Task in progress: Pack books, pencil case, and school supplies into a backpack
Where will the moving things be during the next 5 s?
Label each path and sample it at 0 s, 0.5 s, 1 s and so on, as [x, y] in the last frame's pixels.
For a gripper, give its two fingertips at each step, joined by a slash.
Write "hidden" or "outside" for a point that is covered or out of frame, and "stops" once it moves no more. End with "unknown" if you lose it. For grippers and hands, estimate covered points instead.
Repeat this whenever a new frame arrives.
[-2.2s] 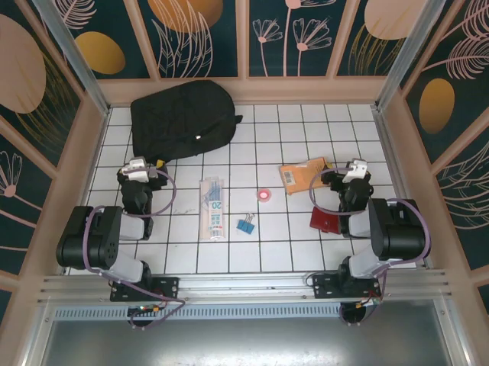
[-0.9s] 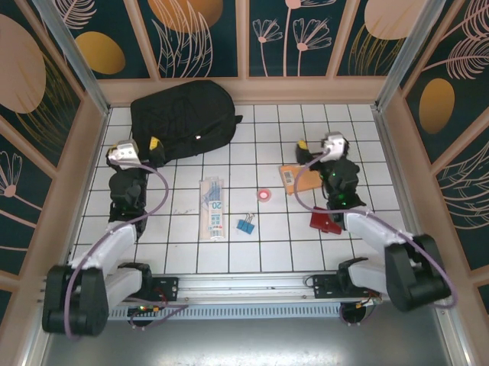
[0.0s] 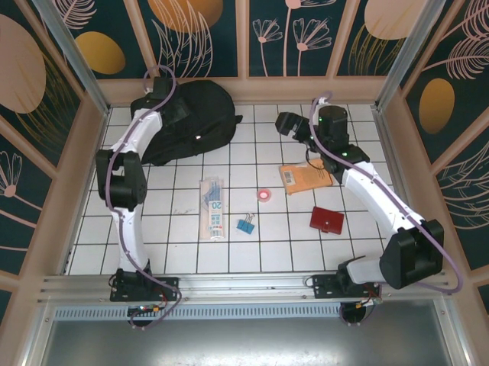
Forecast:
black backpack: [182, 121] [194, 122] [235, 132] [233, 135] stops
robot's left gripper: [167, 118]/[183, 109] [191, 129]/[208, 125] [227, 139]/[244, 141] [205, 128]/[227, 127] [211, 145]/[230, 147] [204, 166]/[216, 156] [207, 162]/[211, 150] [213, 157]/[213, 156] stops
robot's right gripper: [296, 112]/[318, 126] [281, 128]/[305, 140] [287, 131]/[309, 142] [279, 134]/[291, 144] [267, 142]/[274, 151] [259, 134]/[267, 140] [238, 145]/[244, 150] [235, 145]/[242, 153] [235, 147]/[240, 156] [235, 147]/[239, 155] [238, 154]/[238, 154]

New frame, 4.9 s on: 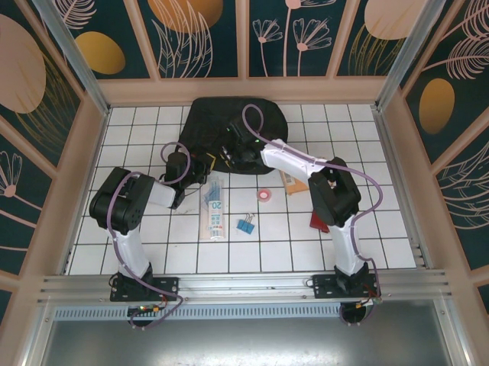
black backpack: [234, 136] [234, 136] [233, 136] [229, 137] [223, 134] [214, 127] [212, 128] stops
robot's left gripper: [216, 158]/[216, 158] [216, 159]/[216, 158] [214, 159]/[214, 159] [209, 160]/[209, 159] [205, 154]/[205, 154] [192, 145]/[193, 145] [192, 149]/[192, 149] stops
robot's right gripper: [236, 150]/[238, 154] [243, 154]/[243, 155] [260, 151]/[260, 152] [271, 146]/[272, 147] [281, 138]/[282, 138] [280, 137]/[281, 137] [270, 129]/[283, 135] [264, 126]/[275, 137] [267, 131]/[270, 136] [269, 135]/[269, 135] [270, 134]/[278, 142]

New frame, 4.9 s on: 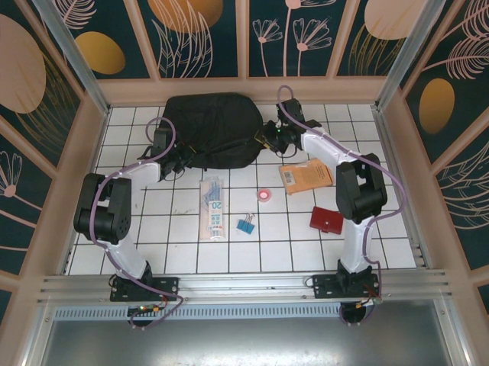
black backpack: [212, 130] [213, 131] [213, 131] [213, 131] [213, 131] [213, 131] [212, 131] [210, 129] [216, 127] [213, 131] [202, 133]
robot's left gripper: [192, 152]/[192, 152] [194, 153]/[194, 153] [194, 153]/[194, 153] [194, 153]/[194, 153] [194, 153]/[194, 153] [194, 153]/[194, 153] [193, 153]/[194, 153] [186, 147]/[187, 147] [190, 140]/[196, 136] [169, 130]/[185, 122] [195, 175]/[204, 158]
robot's right gripper: [271, 135]/[276, 140] [266, 131]/[275, 141] [265, 133]/[272, 140] [266, 132]/[273, 140] [267, 130]/[273, 137] [266, 131]/[271, 136] [269, 135]/[269, 135] [284, 131]/[284, 132] [267, 137]/[267, 137] [245, 147]/[246, 147] [235, 146]/[236, 147]

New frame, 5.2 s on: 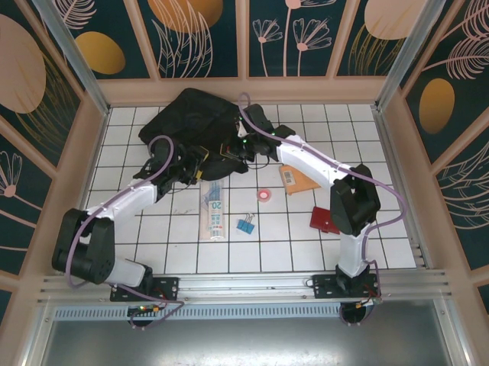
black backpack: [198, 134] [198, 134] [196, 135] [195, 140] [202, 139] [212, 137] [223, 136] [226, 140] stops
robot's left gripper: [202, 169]/[208, 154] [209, 163]/[209, 163] [202, 165]/[203, 165] [198, 170]/[199, 170] [164, 159]/[177, 144] [157, 181]/[159, 179] [177, 138]/[182, 133] [154, 133]/[169, 118] [178, 162]/[185, 147] [190, 167]/[194, 159] [191, 161]/[191, 161]
robot's right gripper: [234, 146]/[234, 146] [233, 149]/[234, 149] [247, 146]/[248, 146] [264, 127]/[264, 127] [263, 117]/[263, 118] [259, 103]/[260, 103] [246, 123]/[247, 123] [230, 136]/[230, 136] [222, 141]/[223, 141] [223, 143]/[223, 143] [226, 147]/[227, 148]

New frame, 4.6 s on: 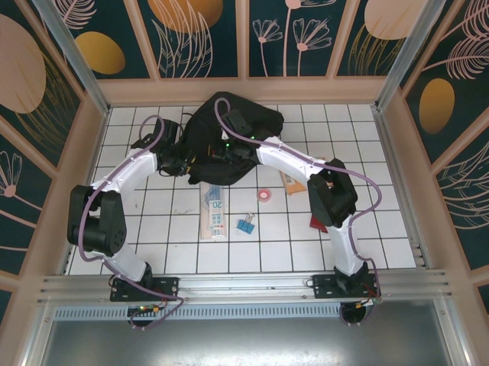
robot's left gripper: [190, 166]/[193, 160] [190, 161]/[190, 161] [187, 161]/[187, 160] [182, 160]/[182, 160] [186, 158]/[186, 158] [196, 159]/[204, 147] [177, 151]/[187, 140] [165, 168]/[175, 158] stops
robot's right gripper: [224, 145]/[224, 145] [229, 152]/[230, 152] [244, 151]/[245, 151] [271, 143]/[271, 143] [280, 137]/[280, 138] [258, 121]/[275, 125] [229, 117]/[244, 115] [206, 156]/[223, 145] [203, 150]/[221, 140] [209, 148]/[226, 140] [207, 160]/[224, 150]

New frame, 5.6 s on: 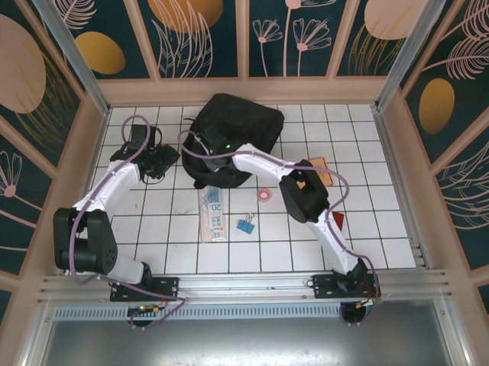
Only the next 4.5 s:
robot's left gripper: [166, 166]/[175, 156] [171, 163]/[180, 153] [179, 167]/[185, 162] [184, 177]/[184, 176] [184, 181]/[184, 180] [184, 180]/[184, 180] [188, 175]/[189, 175] [192, 171]/[192, 171] [190, 174]/[190, 174] [187, 175]/[187, 175]
robot's right gripper: [227, 149]/[227, 149] [224, 113]/[229, 112] [214, 140]/[221, 137] [204, 160]/[218, 155] [209, 163]/[216, 159] [230, 146]/[231, 146] [213, 145]/[222, 144] [198, 149]/[209, 150] [198, 158]/[214, 156] [210, 158]/[211, 158]

